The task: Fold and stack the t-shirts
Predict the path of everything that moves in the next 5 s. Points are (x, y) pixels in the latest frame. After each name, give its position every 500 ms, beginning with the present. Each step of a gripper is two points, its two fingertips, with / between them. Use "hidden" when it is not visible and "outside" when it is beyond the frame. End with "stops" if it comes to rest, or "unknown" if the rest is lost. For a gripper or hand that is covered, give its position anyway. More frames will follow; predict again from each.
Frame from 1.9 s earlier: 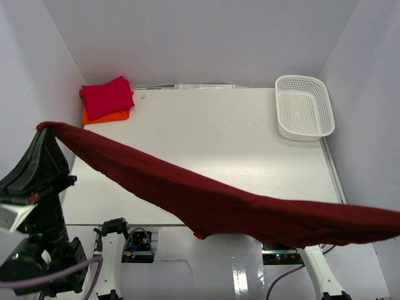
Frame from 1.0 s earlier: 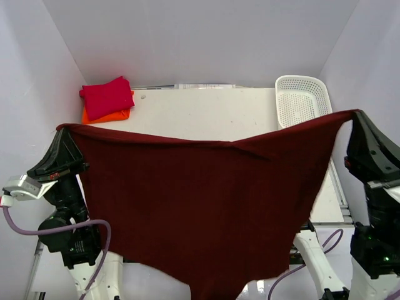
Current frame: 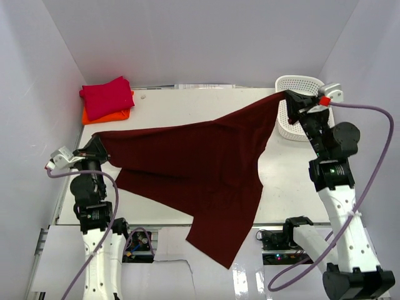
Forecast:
dark red t-shirt: (205, 170) (201, 166) (201, 164) (201, 163) (201, 163) (201, 163) (201, 163) (201, 163) (201, 162) (201, 163) (200, 165)
robot's left gripper: (95, 135)/(95, 135) (109, 127)/(110, 126) (128, 108)/(129, 107) (140, 102)/(141, 102) (146, 101)/(147, 101) (144, 102)/(145, 101) (144, 100)/(145, 99) (144, 100)/(145, 100) (143, 103)/(144, 103) (142, 104)/(143, 103) (142, 107)/(142, 106)
robot's right gripper: (287, 89)/(288, 89) (267, 85)/(268, 85) (258, 80)/(258, 80) (251, 91)/(252, 91) (256, 89)/(256, 89) (260, 90)/(260, 90) (260, 94)/(260, 94) (259, 96)/(259, 96) (266, 90)/(267, 89) (265, 105)/(265, 105) (258, 111)/(259, 111)

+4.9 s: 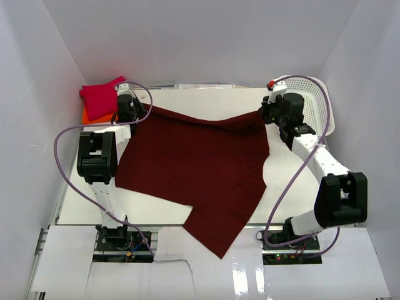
dark red t-shirt: (200, 165) (199, 166) (198, 167) (198, 169) (197, 170) stops
robot's left gripper: (142, 105)/(142, 105) (139, 107)/(140, 107) (138, 107)/(139, 106) (138, 111)/(139, 110) (137, 112)/(138, 112) (137, 115)/(138, 114) (135, 115)/(136, 115) (134, 120)/(135, 119) (133, 126)/(134, 125) (133, 129)/(136, 127) (129, 134)/(141, 128)
robot's right gripper: (260, 109)/(261, 109) (259, 111)/(259, 111) (258, 119)/(259, 119) (257, 122)/(258, 122) (255, 129)/(256, 128) (254, 132)/(255, 131) (254, 139)/(255, 139) (253, 145)/(253, 145) (250, 158)/(250, 158) (251, 168)/(251, 168) (249, 171)/(258, 169)

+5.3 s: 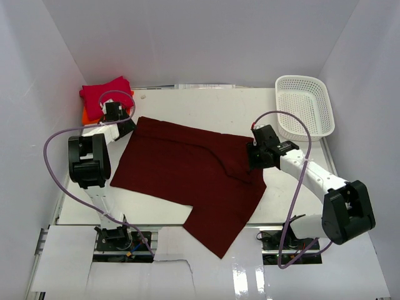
dark red t-shirt: (197, 172) (197, 172) (197, 172) (197, 172) (198, 172) (200, 169) (202, 165) (204, 162) stops
robot's left gripper: (121, 135)/(133, 128) (124, 111)/(136, 104) (139, 106)/(149, 101) (144, 107)/(154, 103) (144, 113)/(153, 109) (143, 119)/(152, 115) (141, 124)/(150, 120) (134, 126)/(143, 120) (130, 111)/(139, 105) (178, 102)/(185, 100) (199, 113)/(205, 111)
robot's right gripper: (250, 166)/(262, 164) (255, 146)/(270, 148) (256, 143)/(267, 146) (261, 147)/(262, 147) (261, 143)/(261, 143) (260, 138)/(261, 138) (259, 130)/(260, 130) (258, 123)/(259, 124) (257, 118)/(266, 119) (248, 118)/(259, 117) (232, 145)/(241, 140)

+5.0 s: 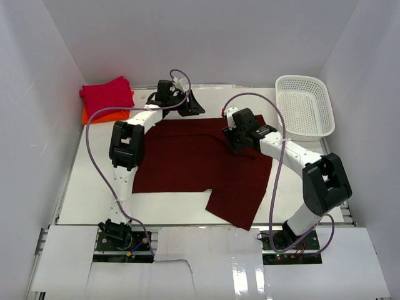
robot's left gripper: (199, 113)/(205, 111) (209, 120)/(214, 118) (209, 130)/(214, 128) stops
robot's right gripper: (232, 145)/(241, 140) (231, 149)/(238, 144) (229, 151)/(236, 146) (233, 146)/(233, 146) (228, 134)/(229, 134) (237, 133)/(238, 133) (237, 120)/(238, 122) (227, 130)/(235, 129) (228, 135)/(235, 130) (225, 143)/(231, 138) (223, 140)/(228, 136)

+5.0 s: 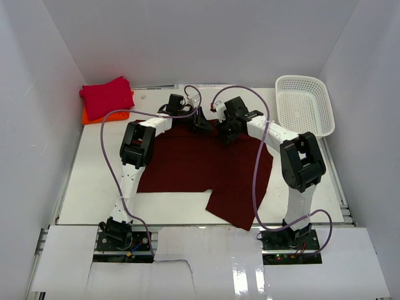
robot's right gripper: (223, 140)/(228, 136) (227, 136)/(232, 133) (231, 127)/(237, 124) (230, 128)/(236, 125) (223, 132)/(229, 129) (225, 139)/(231, 135) (227, 138)/(233, 133) (228, 135)/(231, 132) (229, 133)/(230, 133) (223, 137)/(224, 137) (215, 140)/(215, 140)

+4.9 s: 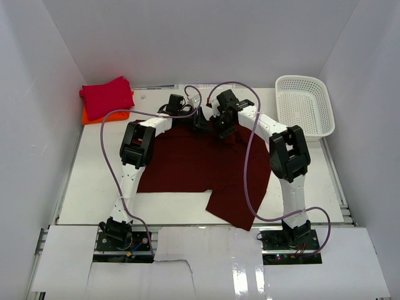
robot's right gripper: (218, 139)/(218, 139) (212, 148)/(213, 147) (213, 146)/(224, 143) (239, 159)/(250, 159) (250, 152)/(259, 156) (250, 145)/(255, 150) (248, 144)/(253, 149) (248, 140)/(251, 143) (245, 142)/(245, 142) (246, 139)/(248, 140) (247, 137)/(252, 142)

